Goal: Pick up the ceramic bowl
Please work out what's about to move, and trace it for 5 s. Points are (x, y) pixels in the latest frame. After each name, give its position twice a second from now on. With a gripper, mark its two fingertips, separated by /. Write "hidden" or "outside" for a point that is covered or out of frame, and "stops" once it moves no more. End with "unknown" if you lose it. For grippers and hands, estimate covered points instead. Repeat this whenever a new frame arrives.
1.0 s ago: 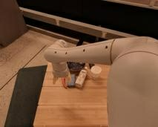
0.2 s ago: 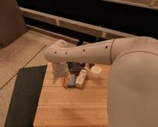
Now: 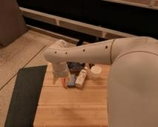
robot's right gripper: (56, 84)/(71, 83) (56, 84)/(71, 83) (56, 84)/(71, 82) (58, 73)/(72, 71) (62, 67)/(76, 67) (66, 66)/(80, 66) (74, 59)/(86, 60) (77, 60)/(88, 62) (76, 63)/(87, 64) (77, 65)/(87, 66) (79, 67)/(84, 67)

